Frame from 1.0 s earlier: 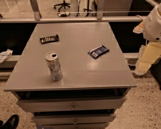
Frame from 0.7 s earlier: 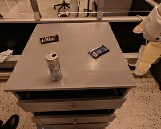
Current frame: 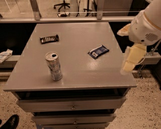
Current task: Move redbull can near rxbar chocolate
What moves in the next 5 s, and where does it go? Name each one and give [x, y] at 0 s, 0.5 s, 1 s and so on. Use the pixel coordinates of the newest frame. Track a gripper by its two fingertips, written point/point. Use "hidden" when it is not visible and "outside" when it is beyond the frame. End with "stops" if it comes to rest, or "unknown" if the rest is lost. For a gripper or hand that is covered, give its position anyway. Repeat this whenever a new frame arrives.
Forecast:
silver Red Bull can: [54, 66] [54, 66] [54, 66] [54, 66] [54, 66] [54, 66] [54, 66] [59, 56] [71, 38] [67, 36] [63, 33]
robot gripper: [124, 73]/[117, 33] [105, 75]/[102, 38] [87, 78]/[87, 43] [71, 80]/[74, 47] [60, 82]/[65, 49] [52, 79]/[58, 51] [46, 72]/[52, 55] [52, 59]/[56, 48] [65, 41]/[69, 30] [61, 38]/[65, 28] [57, 35]/[61, 26]

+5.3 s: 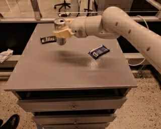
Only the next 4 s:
robot gripper: [54, 33]/[59, 24] [55, 32]/[59, 24] [56, 31]/[60, 24] [56, 30]/[61, 24] [57, 30]/[61, 24] [57, 31]/[61, 25] [57, 34]/[63, 24] [60, 38]/[70, 23] [71, 39]/[86, 21]

